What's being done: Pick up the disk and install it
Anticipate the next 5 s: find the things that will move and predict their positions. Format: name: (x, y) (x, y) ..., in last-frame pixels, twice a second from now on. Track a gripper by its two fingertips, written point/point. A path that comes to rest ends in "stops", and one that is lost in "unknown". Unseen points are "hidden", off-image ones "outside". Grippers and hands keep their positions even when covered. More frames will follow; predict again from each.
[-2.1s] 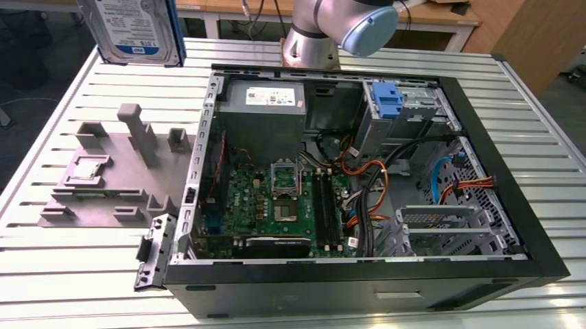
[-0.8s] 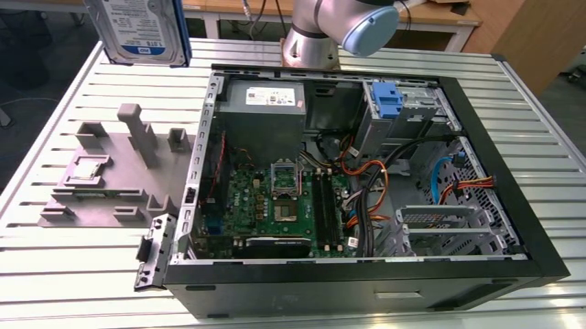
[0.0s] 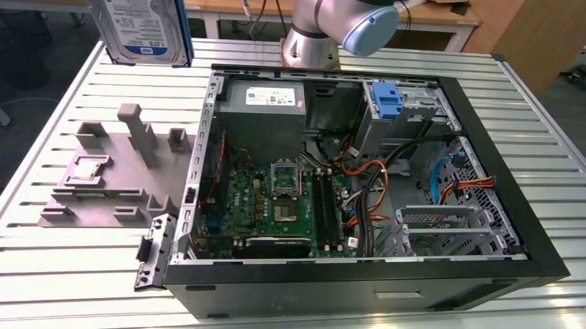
hard disk in blue caddy: (141, 16) (142, 17) (143, 17) (144, 17) (148, 19) (153, 20) (158, 21) (159, 23) (160, 26) stops

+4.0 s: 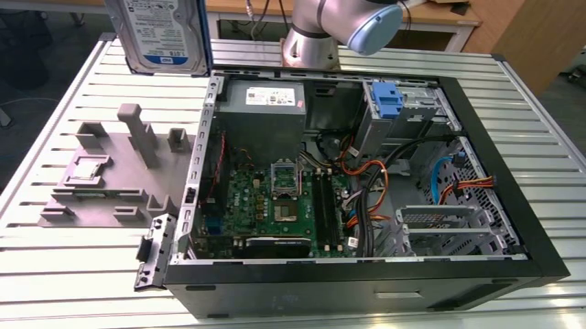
hard disk in blue caddy: (160, 26) (162, 26) (164, 26) (165, 26) (168, 26) (176, 27) (177, 32) (176, 37) (185, 39) (189, 39) (190, 39)
robot gripper: outside outside outside outside outside outside outside (133, 9)/(136, 4) (143, 11)/(146, 5) (148, 12)/(151, 5) (149, 12)/(152, 5)

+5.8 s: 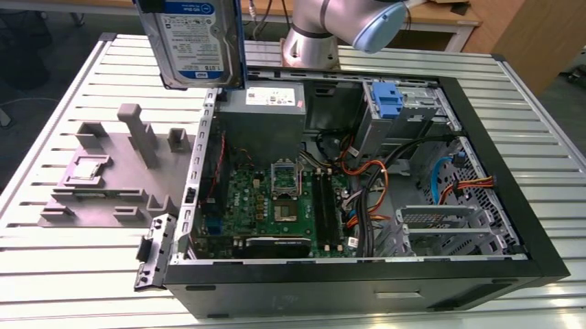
hard disk in blue caddy: (196, 38) (196, 38) (199, 39) (202, 39) (209, 39) (214, 39) (216, 39) (219, 40) (223, 42) (227, 44) (231, 46)
robot gripper: (154, 12)/(157, 5) (154, 12)/(157, 5) (157, 12)/(160, 6) (161, 13)/(164, 6) (169, 13)/(171, 6) (175, 13)/(177, 6) (176, 13)/(178, 6) (179, 14)/(181, 8) (184, 16)/(186, 10) (189, 18)/(190, 11) (193, 21)/(195, 13)

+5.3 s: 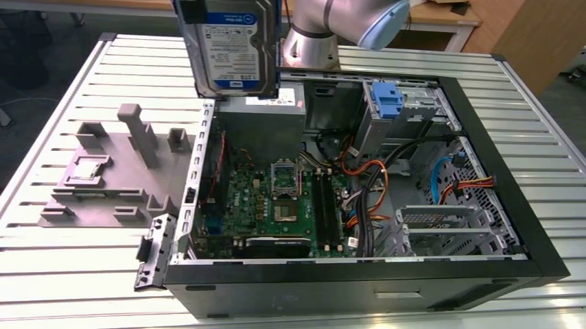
hard disk in blue caddy: (233, 48) (244, 49) (253, 51) (257, 54) (260, 57) (264, 61) (273, 62) (283, 62) (293, 63) (301, 63) (301, 63)
robot gripper: (196, 22)/(198, 15) (209, 23)/(211, 16) (221, 26)/(222, 18) (224, 30)/(226, 23) (228, 35)/(229, 27) (232, 39)/(233, 31) (241, 41)/(242, 33) (252, 43)/(253, 35) (263, 44)/(264, 36) (272, 46)/(273, 37) (273, 46)/(273, 37)

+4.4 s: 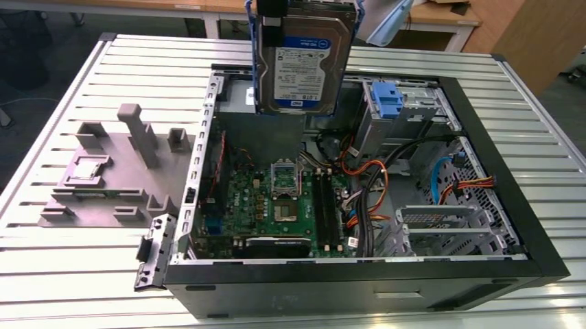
hard disk in blue caddy: (301, 63) (301, 63) (301, 64) (302, 66) (302, 69) (303, 72) (303, 73) (303, 73) (304, 75) (305, 79) (306, 81)
robot gripper: (272, 46)/(273, 37) (272, 46)/(273, 37) (273, 46)/(274, 38) (273, 50)/(274, 41) (273, 53)/(274, 44) (274, 55)/(275, 47) (274, 56)/(275, 48) (274, 57)/(275, 48) (274, 60)/(275, 51) (274, 63)/(275, 55) (274, 66)/(275, 58)

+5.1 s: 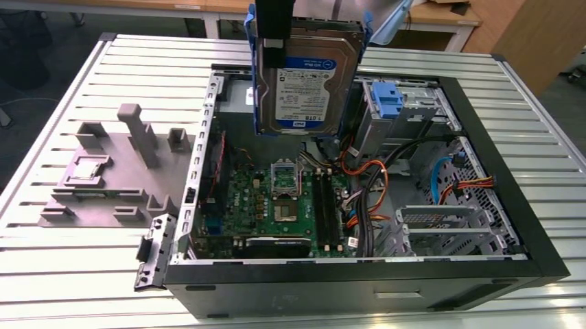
hard disk in blue caddy: (306, 81) (306, 81) (308, 81) (315, 81) (321, 82) (323, 83) (324, 87) (325, 92) (326, 97) (333, 101) (342, 104)
robot gripper: (274, 67)/(275, 58) (274, 67)/(275, 58) (276, 67)/(277, 58) (285, 67)/(285, 59) (292, 68)/(292, 60) (294, 69)/(294, 61) (294, 74)/(294, 65) (294, 79)/(294, 71) (295, 85)/(295, 76) (301, 89)/(301, 81) (311, 93)/(311, 85)

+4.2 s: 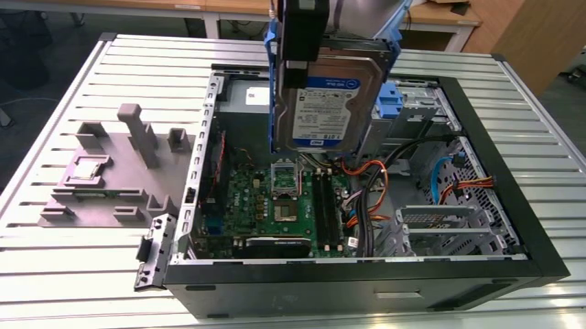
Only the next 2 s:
hard disk in blue caddy: (327, 99) (336, 102) (346, 106) (356, 109) (365, 113)
robot gripper: (295, 87)/(295, 79) (305, 91)/(305, 82) (315, 95)/(315, 86) (326, 99)/(325, 90) (336, 102)/(335, 93)

